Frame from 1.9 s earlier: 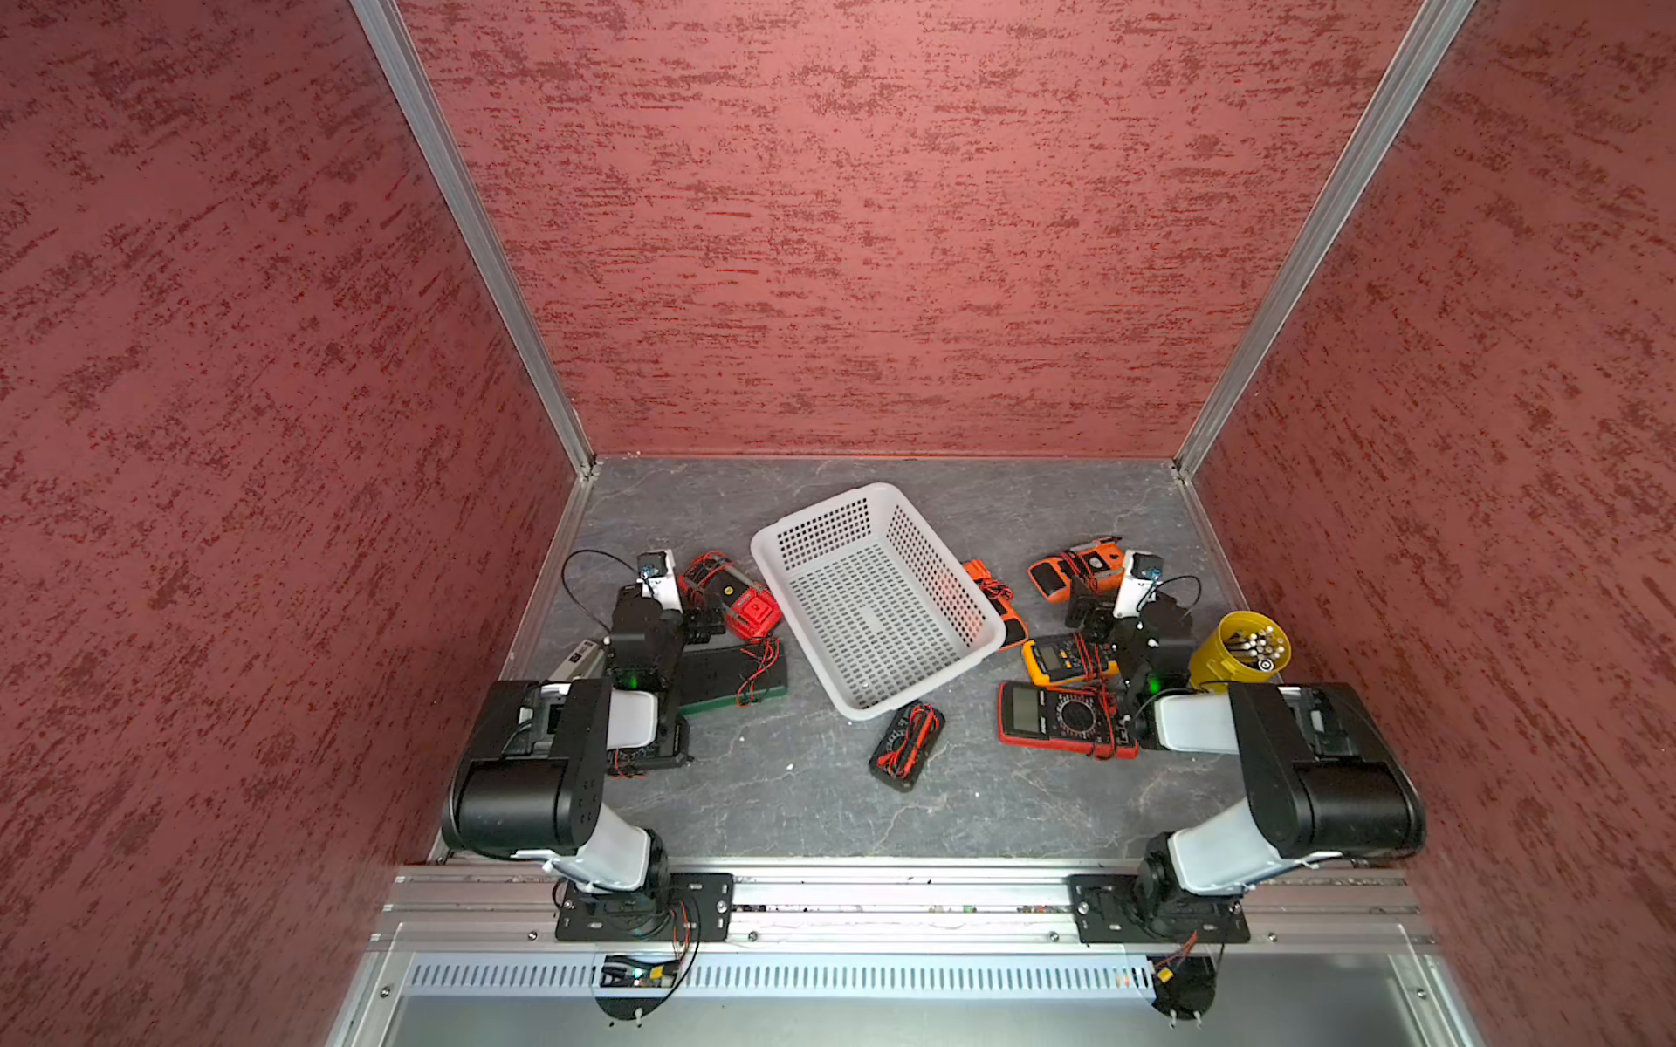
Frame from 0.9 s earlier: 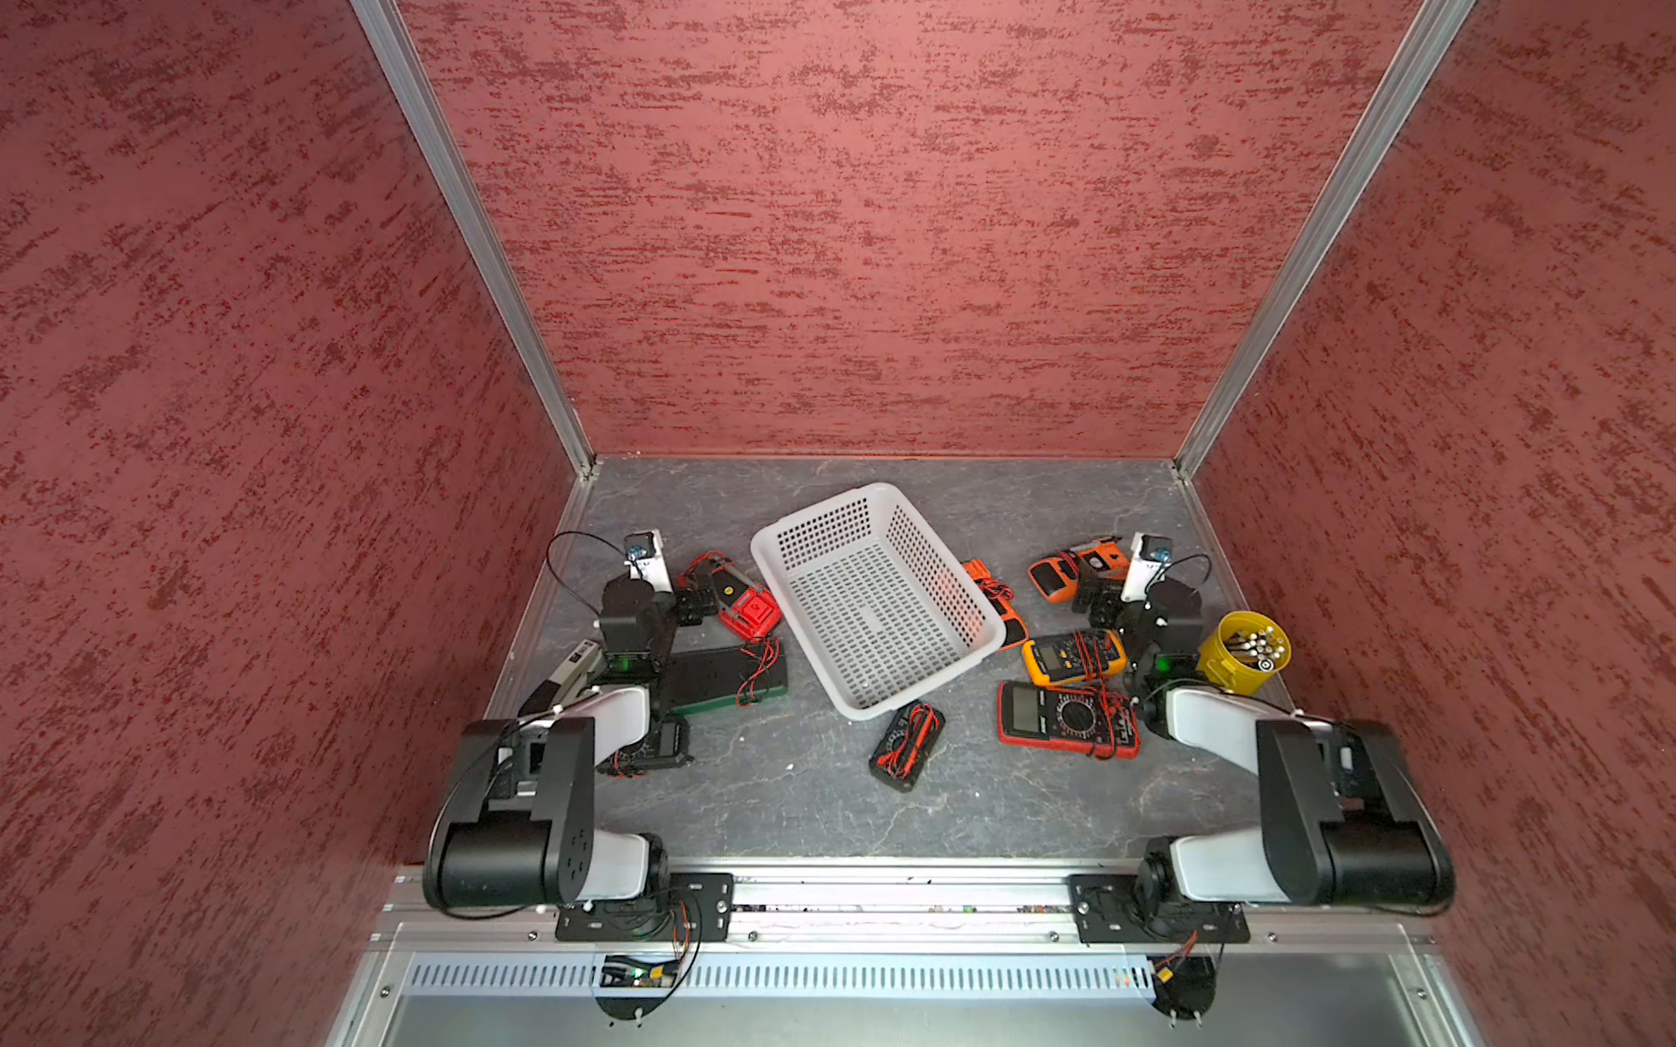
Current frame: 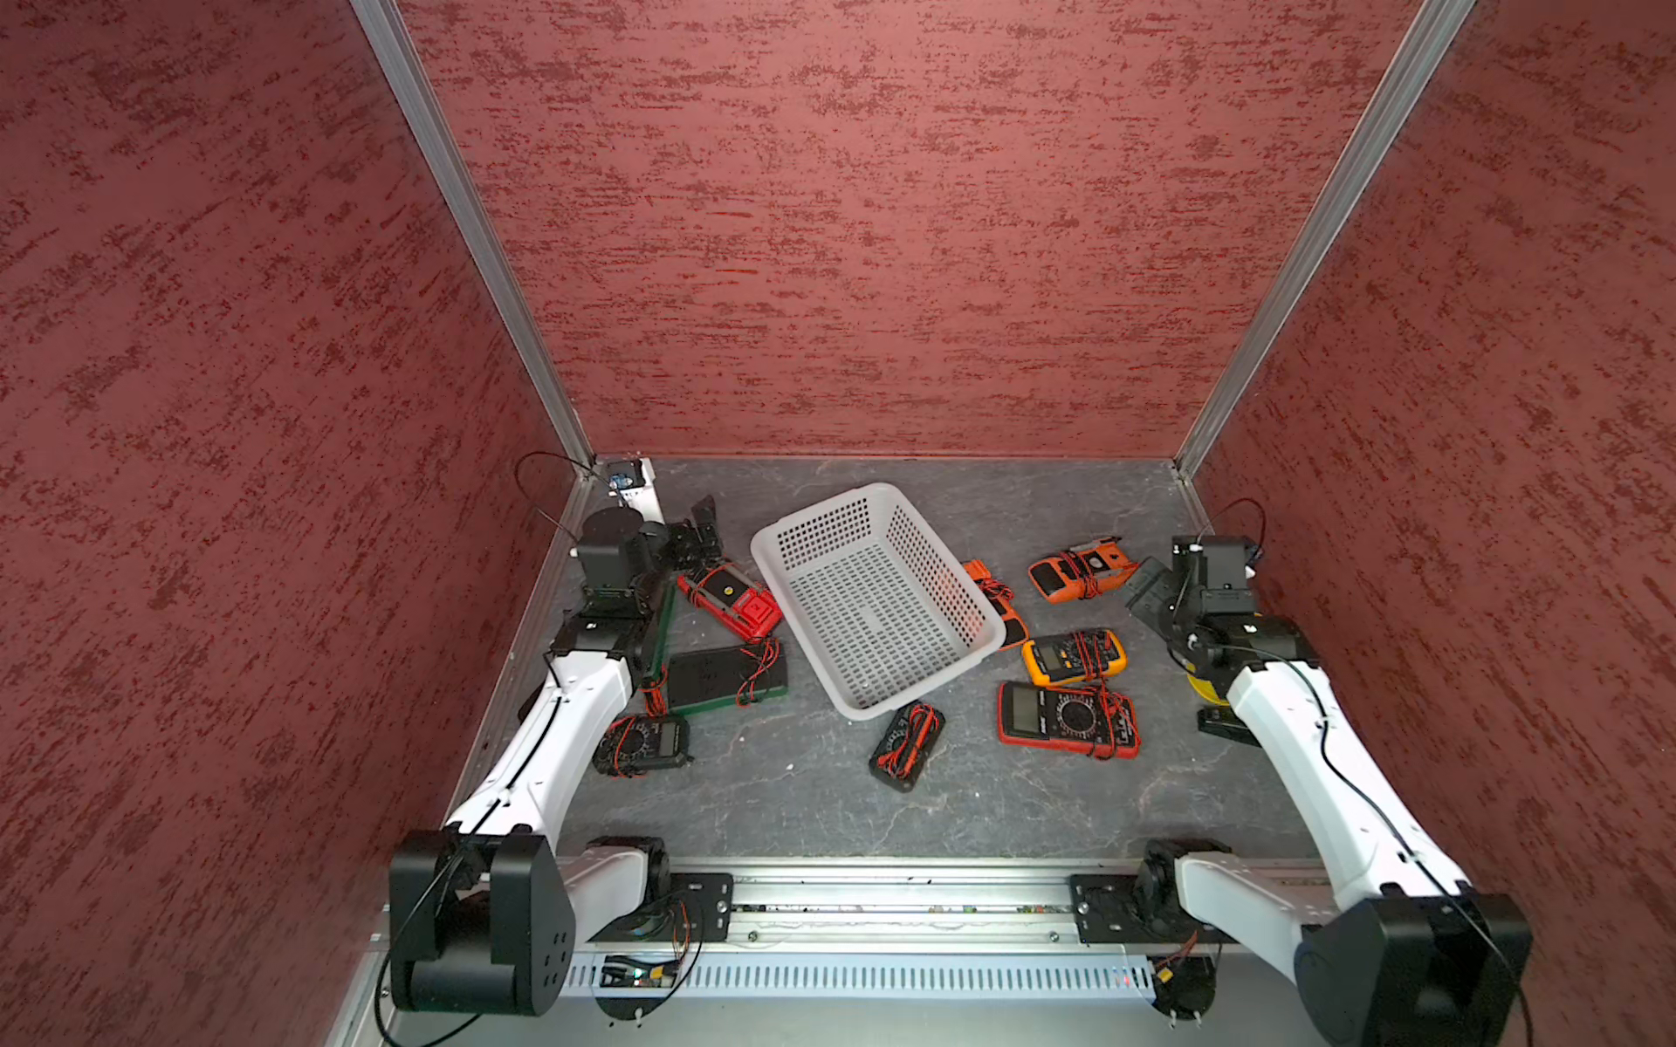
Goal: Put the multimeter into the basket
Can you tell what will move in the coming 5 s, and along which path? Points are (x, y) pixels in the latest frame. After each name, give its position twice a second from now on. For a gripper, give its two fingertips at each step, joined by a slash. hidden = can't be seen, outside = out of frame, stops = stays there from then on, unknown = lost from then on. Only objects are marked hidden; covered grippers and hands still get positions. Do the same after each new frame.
large red-edged black multimeter: (1068, 717) (1068, 717) (1068, 717) (1068, 717) (1079, 711) (1092, 709) (1091, 702) (1088, 667) (1085, 632) (1006, 586) (919, 591)
robot's left gripper: (644, 509)/(711, 501) (654, 524)/(719, 512) (686, 523)/(750, 517) (705, 530)/(767, 527) (712, 535)/(774, 533) (718, 528)/(779, 527) stops
robot's right gripper: (1132, 583)/(1190, 630) (1086, 682)/(1133, 745) (1068, 694)/(1108, 757) (1060, 689)/(1096, 750) (1069, 680)/(1108, 739) (1096, 676)/(1138, 733) (1092, 678)/(1134, 731) (1101, 672)/(1141, 729) (1114, 622)/(1156, 683) (1016, 518)/(1059, 571) (905, 539)/(953, 580)

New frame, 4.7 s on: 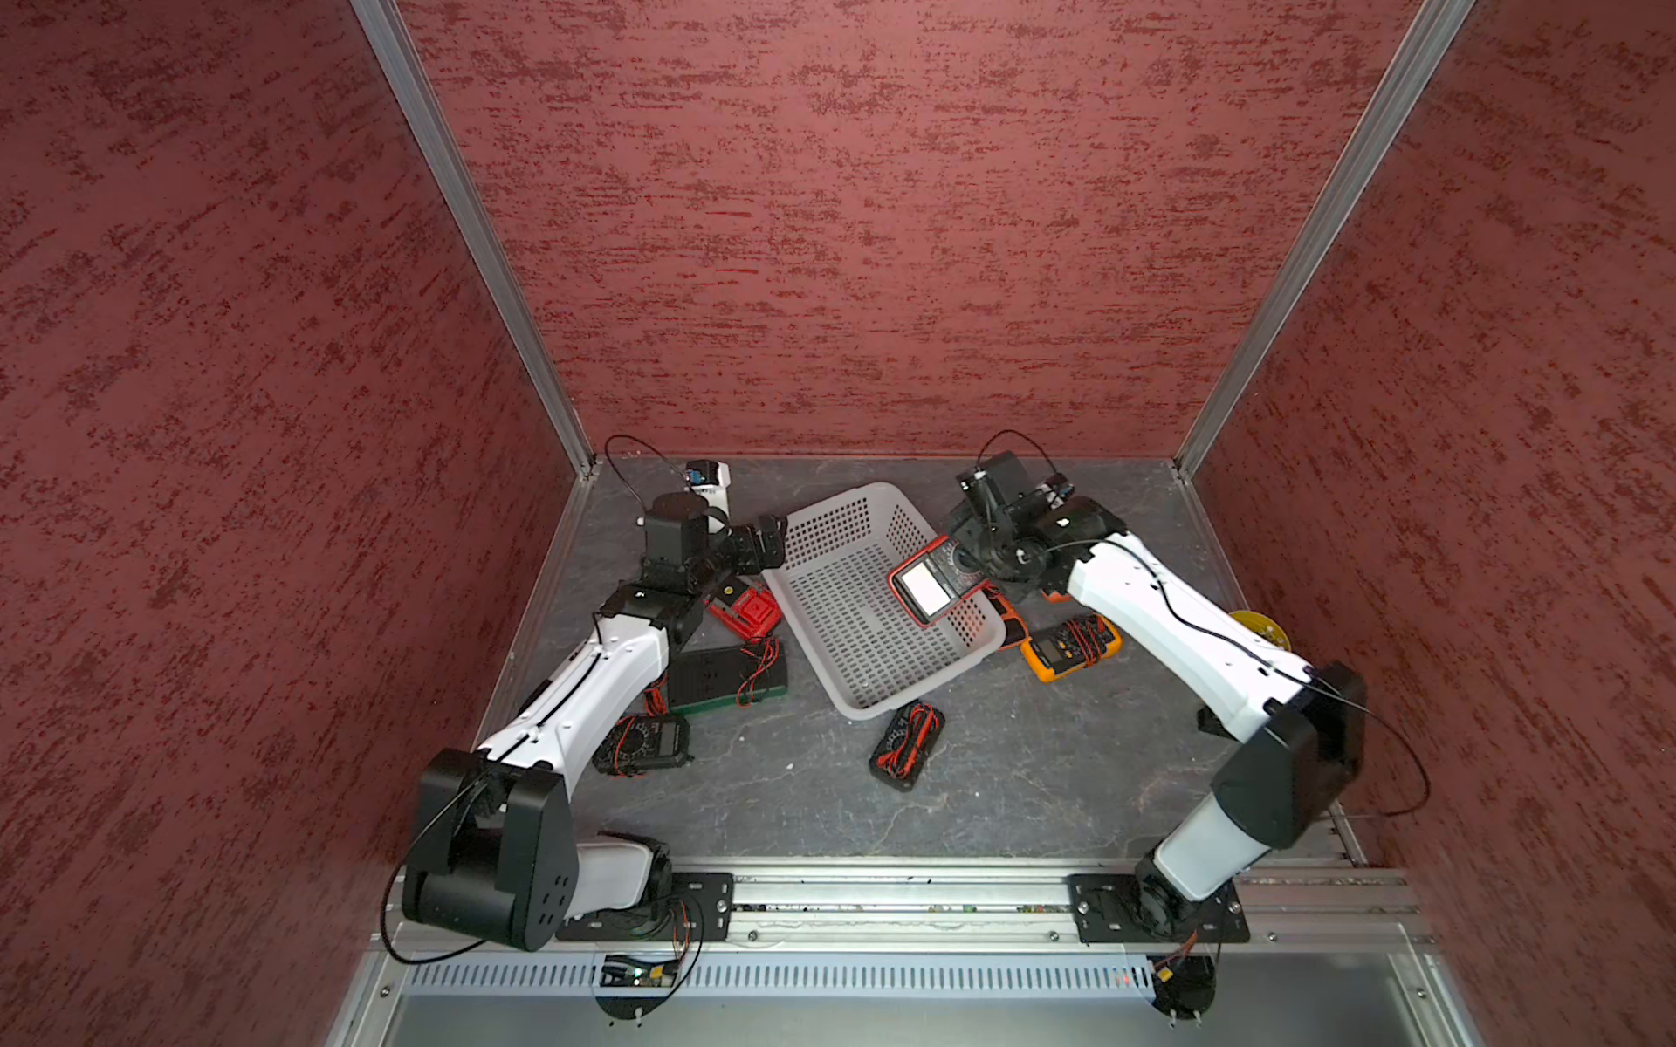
large red-edged black multimeter: (953, 565) (896, 607) (906, 641) (898, 655) stops
robot's left gripper: (726, 524)/(785, 520) (728, 528)/(788, 525) (735, 530)/(793, 529) (741, 533)/(798, 530) (740, 543)/(796, 534) (793, 553)/(828, 554) (824, 576)/(857, 581) (725, 565)/(781, 538) (690, 612)/(733, 566) stops
robot's right gripper: (958, 521)/(1002, 569) (895, 560)/(944, 599) (903, 598)/(950, 636) (897, 613)/(944, 654) (896, 610)/(947, 647) (903, 600)/(954, 640) (917, 562)/(970, 604) (994, 537)/(1049, 576) (996, 534)/(1058, 564) stops

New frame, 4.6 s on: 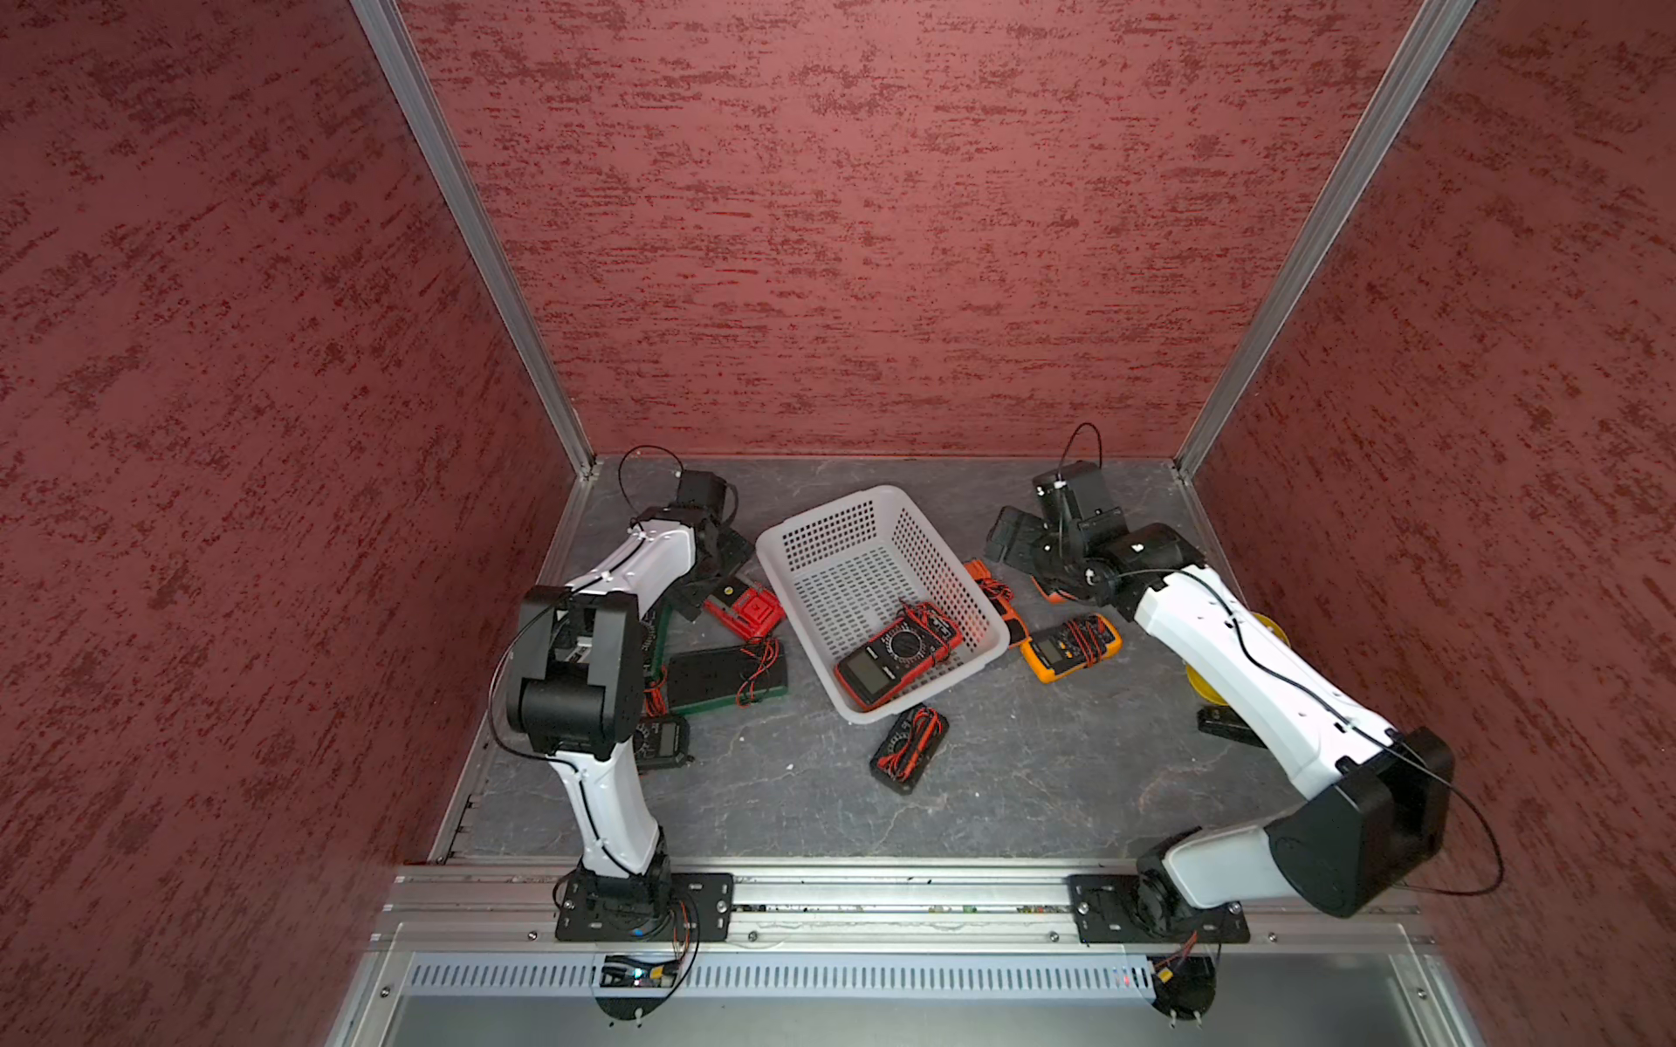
bright red multimeter: (733, 597) (731, 597) (728, 597) (710, 523) (828, 489) (858, 540) (865, 566) (866, 586) (867, 606) stops
robot's left gripper: (695, 605)/(736, 561) (697, 609)/(738, 568) (692, 604)/(727, 570) (679, 502)/(728, 486) (819, 453)/(863, 473) (866, 512)/(900, 538) (882, 543)/(908, 577) (872, 574)/(895, 610) (879, 584)/(905, 627) (876, 521)/(913, 565) (846, 566)/(904, 599)
robot's right gripper: (991, 535)/(1053, 562) (988, 532)/(1048, 559) (987, 533)/(1048, 560) (986, 527)/(1046, 552) (1017, 526)/(1077, 558) (1057, 528)/(1117, 569) (1058, 528)/(1117, 569) (1053, 530)/(1110, 572) (1041, 537)/(1099, 578) (1040, 544)/(1095, 579) (1046, 553)/(1102, 592)

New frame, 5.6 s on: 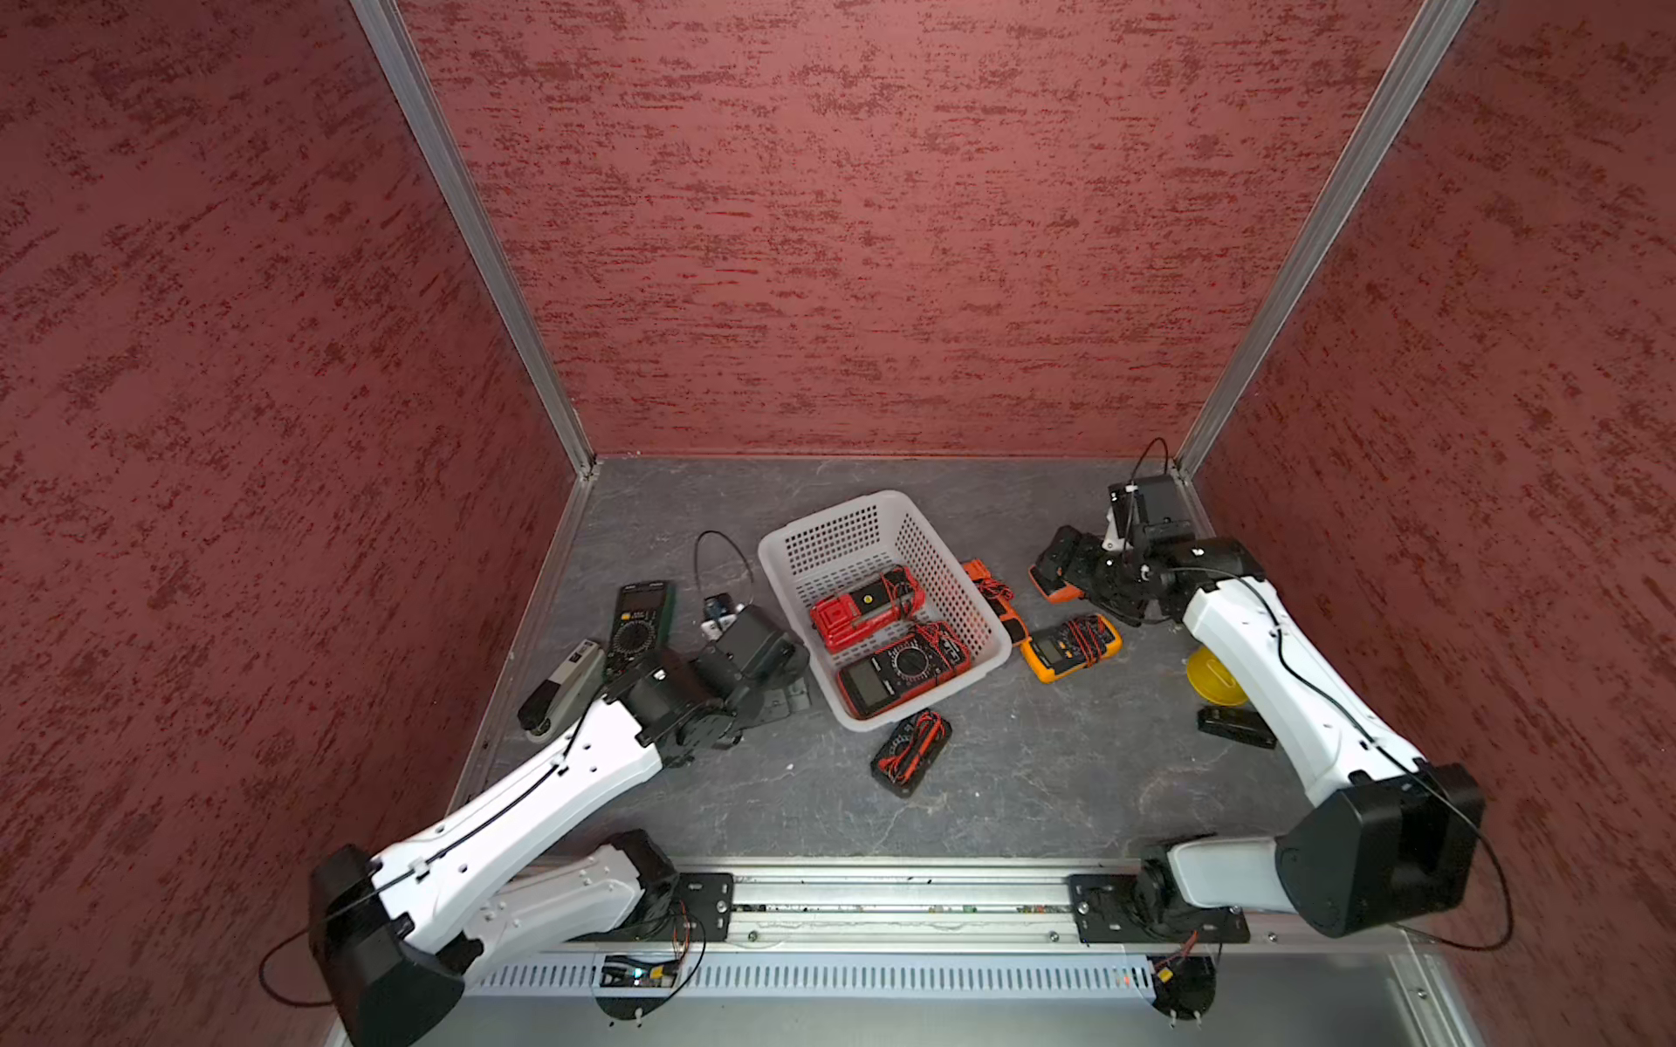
small dark multimeter: (642, 743) (642, 743) (642, 743) (634, 735) (627, 727) (628, 607) (783, 489) (838, 513) (837, 535) (836, 556) (835, 573)
robot's left gripper: (723, 703)/(795, 682) (641, 766)/(673, 694) (628, 773)/(641, 701) (634, 776)/(648, 709) (626, 761)/(637, 709) (607, 620)/(638, 572) (770, 473)/(818, 478) (832, 495)/(866, 519) (838, 523)/(868, 551) (832, 543)/(858, 573) (831, 546)/(864, 587)

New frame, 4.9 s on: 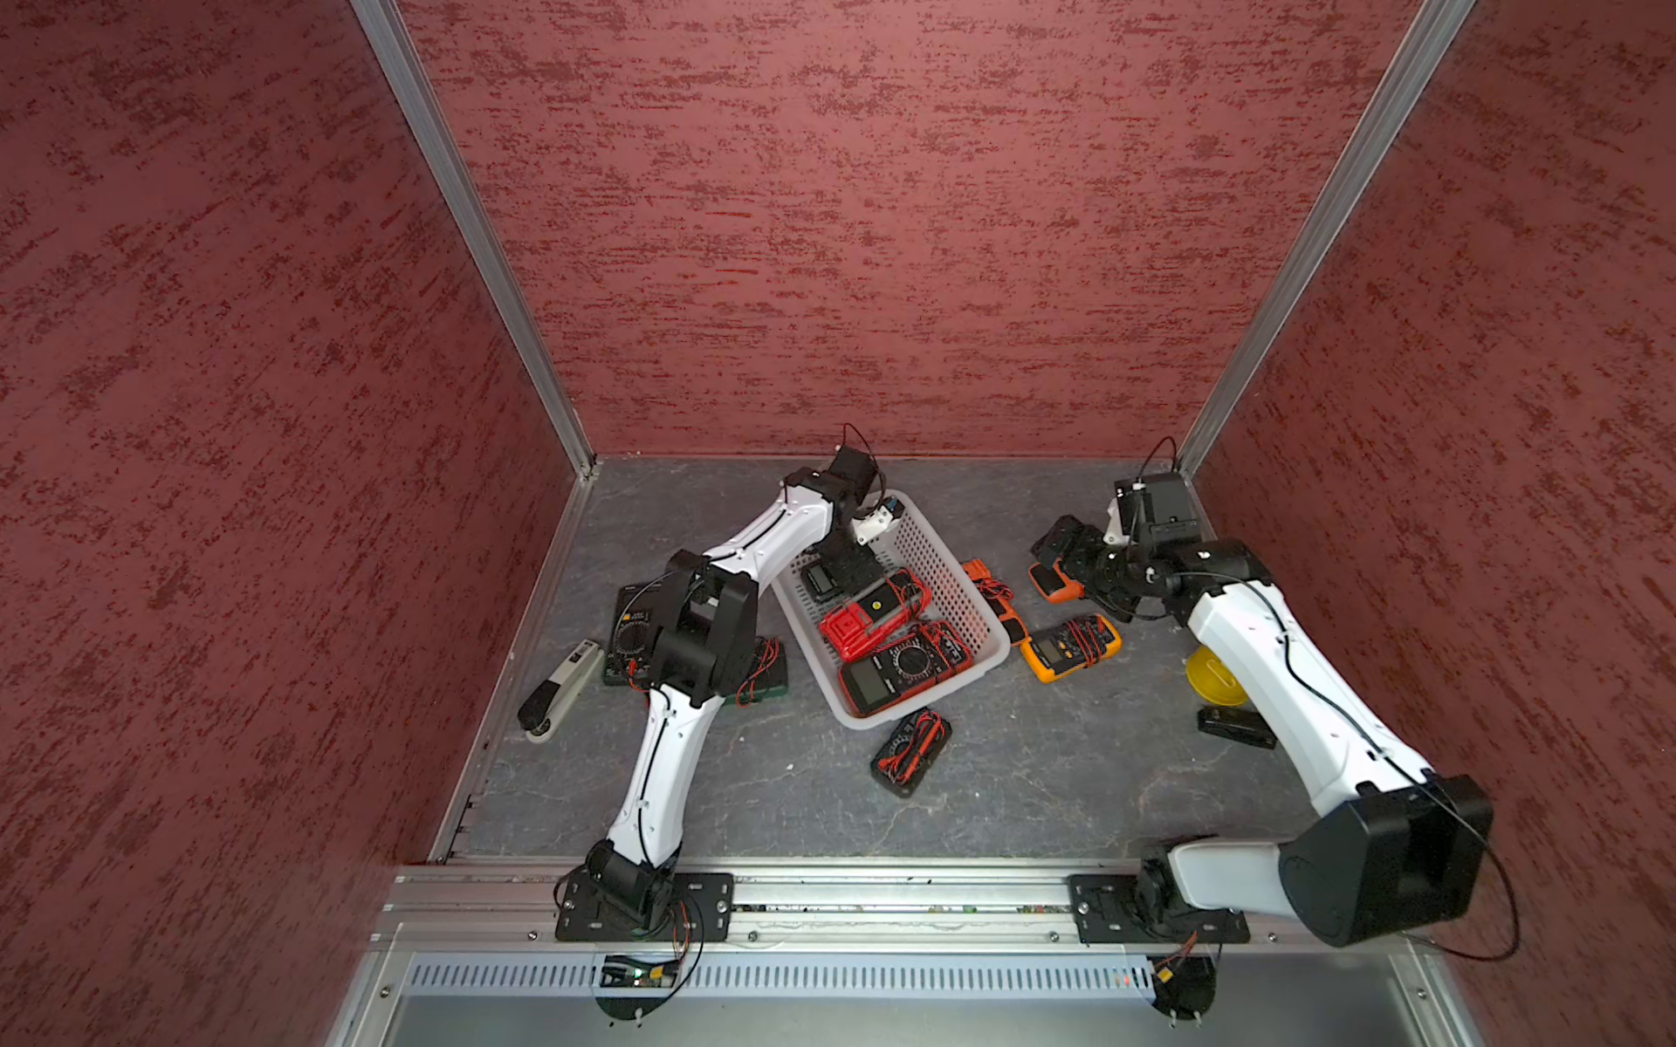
robot's left gripper: (830, 546)/(863, 587) (830, 547)/(862, 586) (809, 510)/(855, 550) (667, 563)/(732, 550) (614, 619)/(670, 584) (603, 616)/(663, 592) (611, 630)/(669, 604) (623, 636)/(684, 622) (625, 641)/(684, 627) stops

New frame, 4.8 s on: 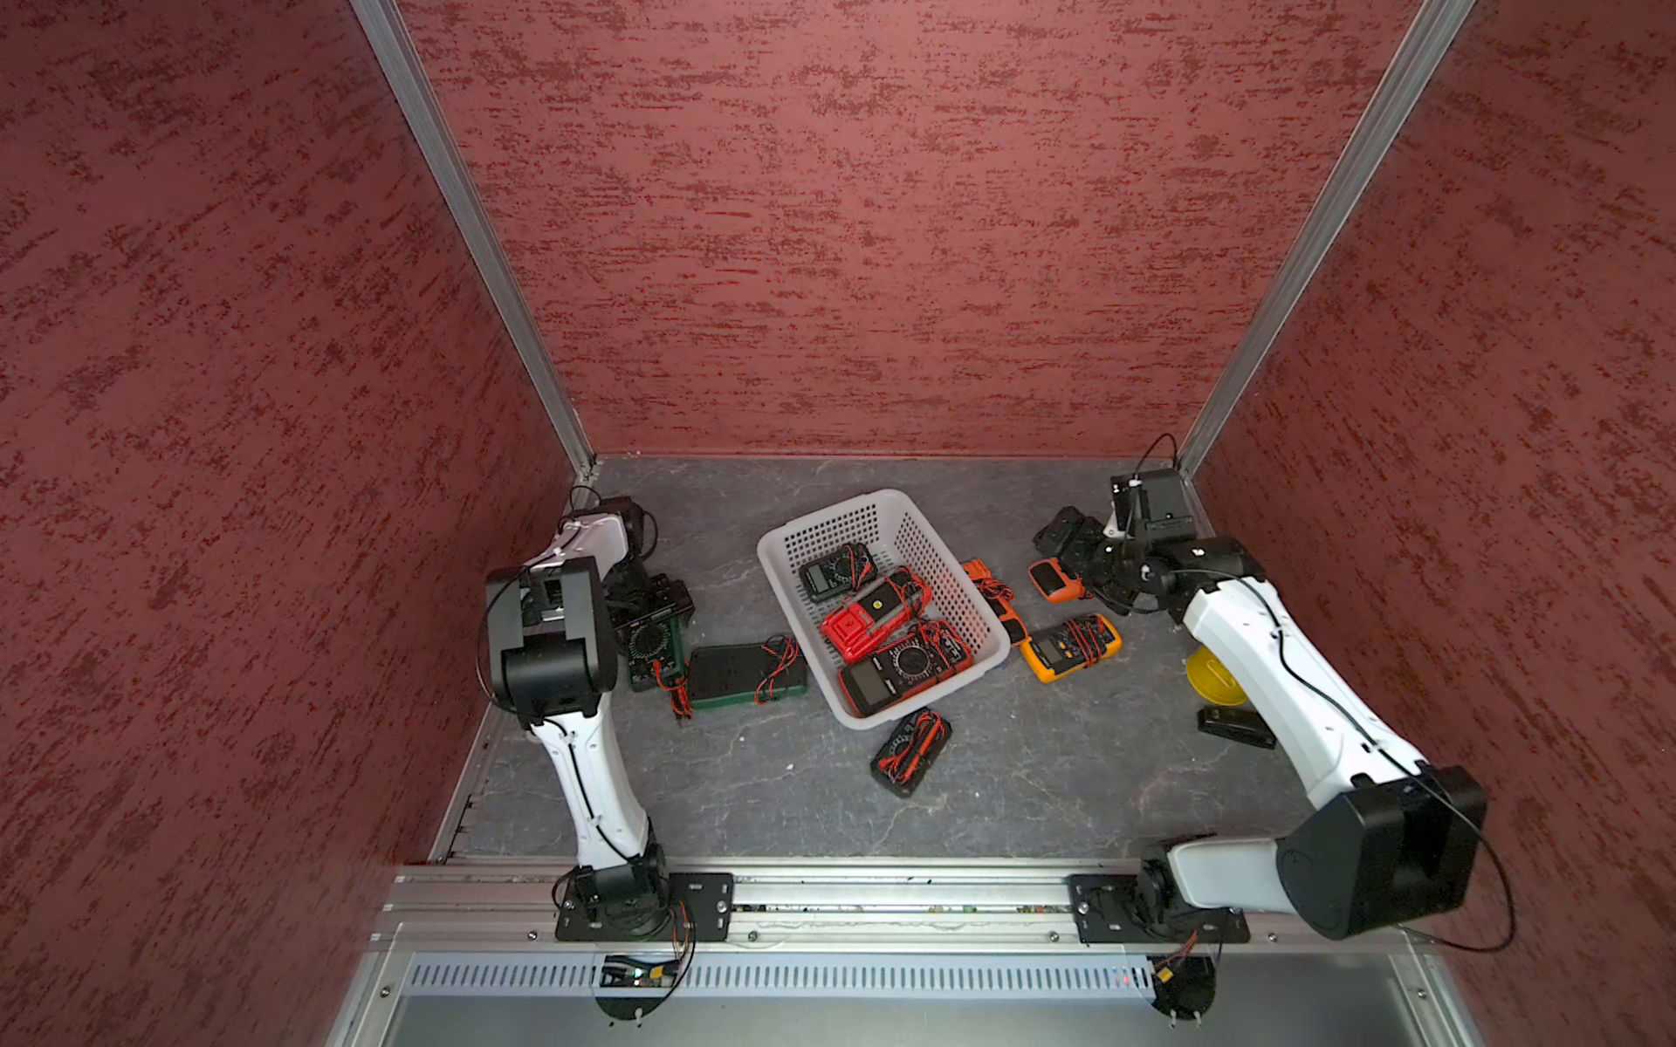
green-edged multimeter with dial: (652, 636) (652, 636) (648, 632) (647, 565) (719, 467) (807, 462) (855, 511) (841, 548) (843, 553) stops
robot's left gripper: (627, 652)/(685, 627) (625, 651)/(683, 626) (631, 663)/(676, 645) (610, 607)/(665, 590) (672, 453)/(731, 460) (816, 463)/(858, 492) (827, 515)/(864, 545) (810, 545)/(847, 576) (811, 552)/(845, 585) (817, 539)/(854, 581) (790, 521)/(842, 556)

